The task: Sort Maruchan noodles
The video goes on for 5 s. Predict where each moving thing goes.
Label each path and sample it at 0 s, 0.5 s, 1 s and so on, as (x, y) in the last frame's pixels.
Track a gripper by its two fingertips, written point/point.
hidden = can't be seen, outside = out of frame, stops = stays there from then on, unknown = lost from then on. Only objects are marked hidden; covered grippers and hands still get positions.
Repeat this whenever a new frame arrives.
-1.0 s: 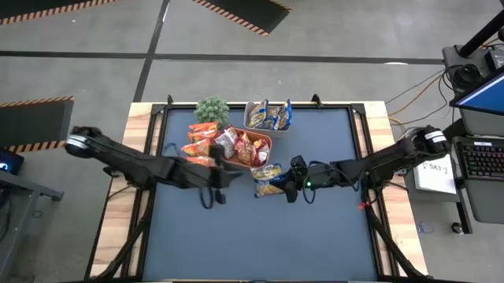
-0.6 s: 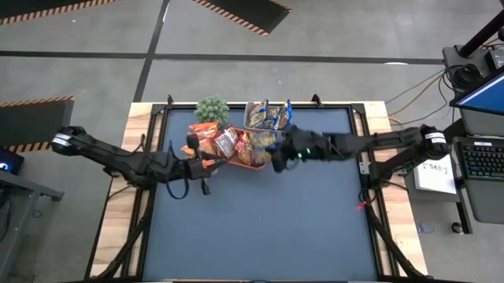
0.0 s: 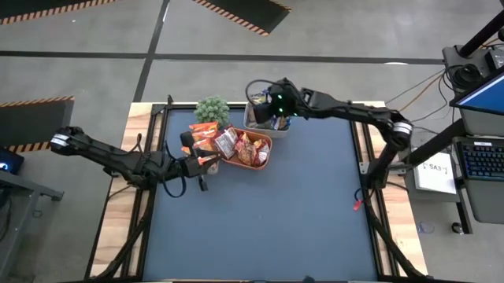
blue and yellow noodle packet: (261, 106) (257, 109) (255, 113) (254, 114) stops
robot's left gripper: (222, 152)/(223, 154) (222, 152)/(223, 155) (222, 152)/(223, 155) (222, 152)/(223, 155) (222, 152)/(223, 155) (222, 152)/(223, 155) (222, 152)/(223, 155) (205, 147)/(206, 149) (192, 143)/(193, 145) (194, 147)/(195, 149) (190, 138)/(191, 139)
robot's right gripper: (260, 108)/(263, 107) (256, 108)/(260, 107) (256, 113)/(262, 111) (251, 109)/(259, 107) (249, 109)/(253, 108) (249, 111)/(253, 110) (248, 110)/(255, 106) (254, 130)/(260, 122) (278, 157)/(280, 147) (303, 160)/(304, 150) (316, 160)/(317, 149)

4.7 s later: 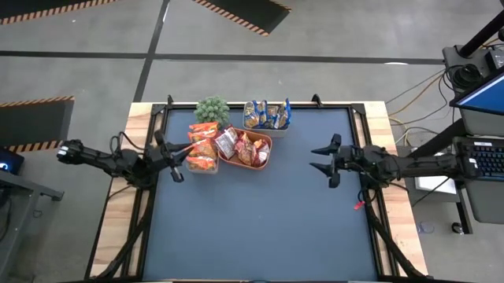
robot's left gripper: (193, 145)/(194, 147) (188, 136)/(190, 137) (190, 137)/(191, 139) (192, 138)/(193, 140) (194, 140)/(195, 141) (195, 141)/(197, 143) (197, 143)/(198, 144) (199, 144)/(200, 146) (201, 146)/(202, 148) (203, 148)/(204, 150) (204, 149)/(205, 151)

